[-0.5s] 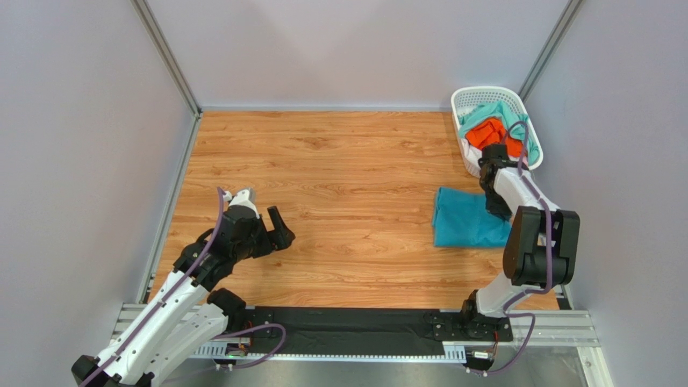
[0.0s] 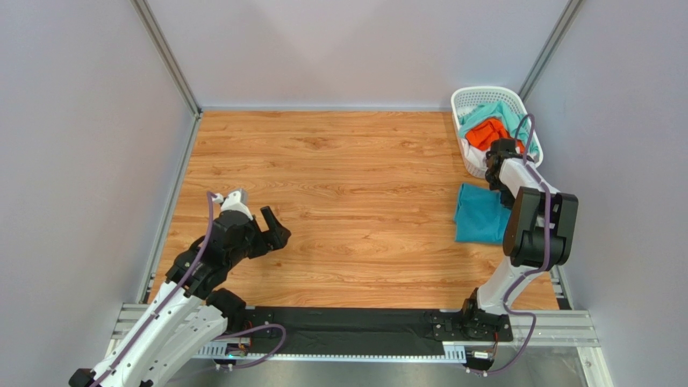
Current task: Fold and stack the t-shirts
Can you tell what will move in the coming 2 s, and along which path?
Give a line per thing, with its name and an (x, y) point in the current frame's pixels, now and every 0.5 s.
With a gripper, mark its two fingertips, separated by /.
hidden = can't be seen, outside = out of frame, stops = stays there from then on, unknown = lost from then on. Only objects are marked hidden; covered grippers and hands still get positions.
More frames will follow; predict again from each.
robot's left gripper: (262, 240)/(289, 232) (262, 240)/(289, 231) (262, 242)/(290, 233) (257, 245)/(285, 235) (244, 250)/(272, 237)
robot's right gripper: (531, 214)/(531, 214) (518, 201)/(550, 205) (499, 185)/(532, 200) (451, 208)/(480, 218) (445, 213)/(473, 221)

